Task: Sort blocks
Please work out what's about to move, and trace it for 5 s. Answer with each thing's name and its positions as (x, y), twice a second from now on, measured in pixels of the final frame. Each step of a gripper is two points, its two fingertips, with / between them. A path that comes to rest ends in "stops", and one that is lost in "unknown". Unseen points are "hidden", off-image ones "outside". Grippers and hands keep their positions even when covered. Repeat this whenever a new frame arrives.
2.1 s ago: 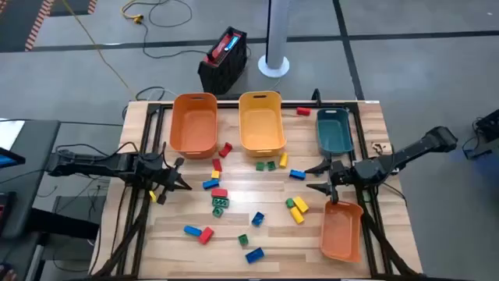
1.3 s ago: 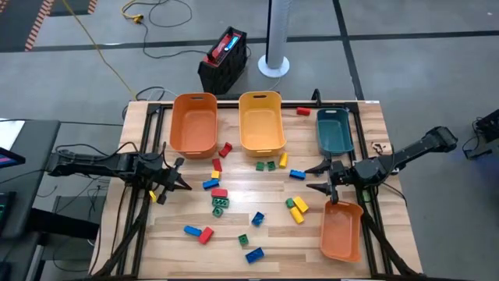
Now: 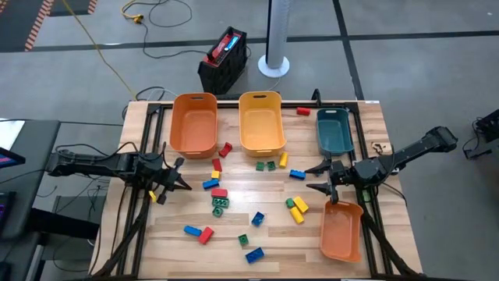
robot's left gripper: (191, 190)/(191, 190) (197, 178)/(197, 178) (199, 173)/(199, 173) (199, 168)/(199, 168) (199, 166)/(199, 166) (199, 163)/(199, 163) (199, 157)/(199, 157) (198, 155)/(198, 155) (197, 153)/(197, 153) (197, 156)/(197, 157) (196, 139)/(196, 139)
robot's right gripper: (306, 185)/(305, 172) (306, 186)/(305, 173) (306, 187)/(305, 172) (316, 173)/(313, 159) (344, 151)/(334, 141) (335, 155)/(326, 146) (300, 170)/(301, 159) (282, 189)/(286, 180) (271, 194)/(279, 187) (274, 190)/(280, 181) (264, 206)/(261, 190)

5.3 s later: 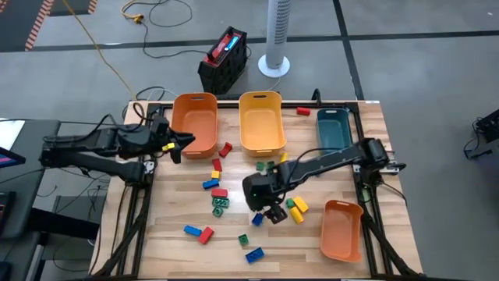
short blue block: (258, 219) hidden hidden hidden (249, 159) hidden hidden hidden (267, 142) stops
robot's right gripper: (264, 219)/(254, 203) (261, 229)/(250, 214) (264, 226)/(253, 213) (259, 211)/(256, 206) (254, 154)/(254, 148) (262, 135)/(264, 131) (265, 139)/(269, 134) (274, 137)/(278, 126) (293, 170)/(297, 158) (296, 180)/(300, 169) (296, 179)/(299, 170)

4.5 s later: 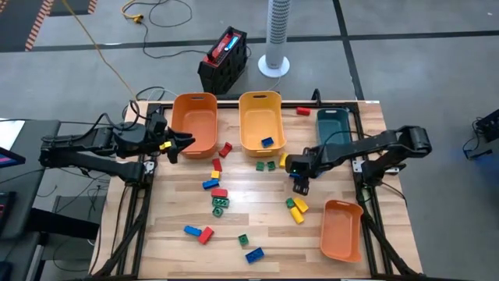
long blue block: (297, 174) hidden hidden (281, 110) (275, 118) (267, 128) (263, 135) (264, 138) stops
robot's left gripper: (193, 135)/(196, 139) (193, 135)/(196, 139) (192, 135)/(195, 139) (192, 134)/(194, 138) (192, 134)/(194, 138) (192, 135)/(194, 139) (192, 135)/(194, 139) (192, 135)/(194, 139) (192, 135)/(194, 139) (201, 165)/(201, 171) (195, 219)/(198, 225)
robot's right gripper: (296, 180)/(300, 169) (296, 179)/(299, 170) (300, 158)/(300, 157) (287, 118)/(288, 116) (263, 132)/(264, 130) (264, 137)/(265, 134) (264, 140)/(265, 138) (264, 141)/(266, 136) (278, 123)/(283, 115) (296, 148)/(301, 139) (300, 146)/(307, 137)

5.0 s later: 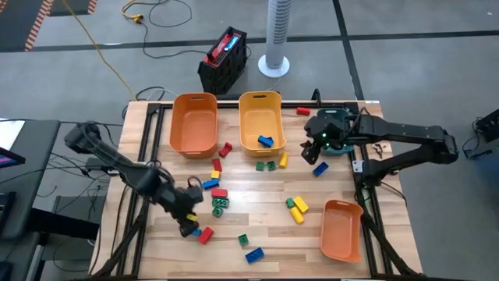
long blue block: (193, 231) (193, 231) hidden hidden hidden hidden hidden (235, 153) (253, 137) (260, 135) (267, 136)
robot's left gripper: (195, 219)/(198, 225) (199, 230)/(203, 236) (191, 222)/(191, 231) (191, 223)/(189, 237) (190, 223)/(189, 237) (188, 227)/(188, 233) (188, 213)/(188, 217) (224, 163)/(225, 167) (250, 139)/(251, 143) (254, 141)/(256, 145) (254, 134)/(258, 144)
robot's right gripper: (300, 146)/(307, 137) (295, 149)/(301, 140) (295, 149)/(301, 140) (295, 149)/(301, 140) (295, 149)/(301, 140) (295, 149)/(301, 139) (291, 147)/(296, 137) (289, 147)/(295, 138) (291, 143)/(297, 134) stops

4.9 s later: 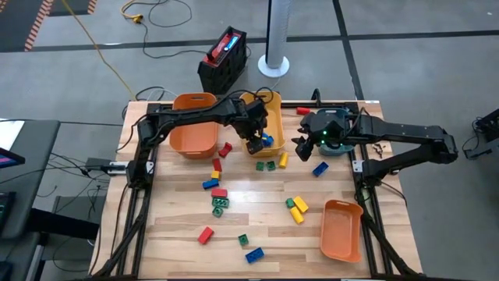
long blue block: (265, 137) (275, 131) stops
red block: (206, 235) (206, 235) (206, 235) hidden (206, 235) (204, 237) (203, 239) (200, 233) (195, 217) hidden hidden
robot's left gripper: (254, 137)/(258, 145) (244, 145)/(246, 154) (207, 208)/(211, 216) (201, 231)/(212, 240) (201, 227)/(214, 238) (205, 233)/(215, 241) (206, 232)/(210, 236) (203, 225)/(208, 229) (199, 203)/(204, 208) (198, 159)/(204, 162) (196, 132)/(202, 134)
robot's right gripper: (292, 140)/(298, 132) (291, 139)/(297, 130) (290, 139)/(297, 131) (290, 138)/(297, 129) (290, 139)/(297, 129) (290, 140)/(296, 131) (290, 140)/(296, 131) (290, 140)/(296, 131) (290, 140)/(296, 131) (282, 141)/(288, 132) (275, 146)/(281, 137)

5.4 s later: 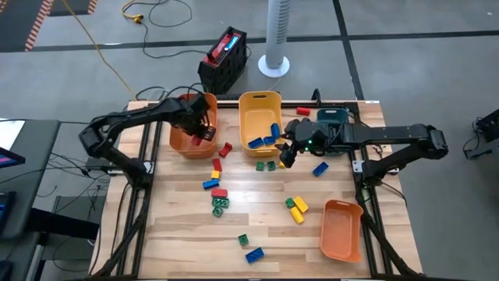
robot's left gripper: (199, 134)/(204, 136) (203, 137)/(209, 139) (215, 116)/(220, 121) (210, 170)/(212, 178) (213, 193)/(214, 200) (218, 208)/(217, 219) (213, 220)/(216, 232) (207, 216)/(215, 222) (208, 211)/(217, 216) (212, 208)/(221, 213) (217, 209)/(224, 215)
robot's right gripper: (275, 146)/(281, 137) (274, 149)/(280, 140) (275, 149)/(282, 140) (275, 150)/(281, 141) (278, 168)/(282, 157) (279, 169)/(283, 159) (279, 169)/(283, 159) (277, 163)/(281, 153) stops

